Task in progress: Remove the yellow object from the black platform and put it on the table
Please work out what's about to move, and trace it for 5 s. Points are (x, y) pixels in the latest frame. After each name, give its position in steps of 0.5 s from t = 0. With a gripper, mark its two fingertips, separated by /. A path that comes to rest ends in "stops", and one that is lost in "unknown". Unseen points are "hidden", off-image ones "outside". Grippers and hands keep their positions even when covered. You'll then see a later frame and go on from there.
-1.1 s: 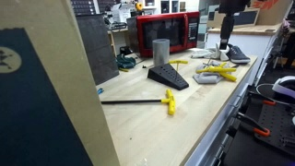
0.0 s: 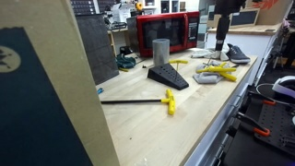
small yellow T-handle hex key: (178, 64) (178, 64) (178, 64) (178, 64) (178, 63) (177, 59) (179, 48) (185, 39) (207, 40) (226, 42) (215, 56)
gripper: (219, 45)/(218, 50) (199, 47)/(199, 53) (186, 53)/(187, 60) (179, 62)/(182, 69) (177, 66)/(178, 69) (176, 60)/(177, 61) (175, 51)/(175, 52) (184, 38)/(184, 39) (210, 37)/(210, 39) (225, 41)/(225, 43) (219, 49)/(219, 51)

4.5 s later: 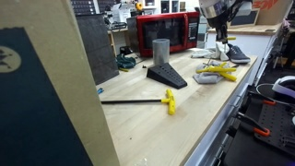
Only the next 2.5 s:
small yellow T-handle hex key: (226, 41) (215, 55) (206, 67) stops
gripper: (225, 41)/(225, 43) (220, 48)/(219, 51) (209, 55)/(208, 62) (203, 42)/(196, 50) (191, 31)/(183, 31) (184, 26)/(175, 24)

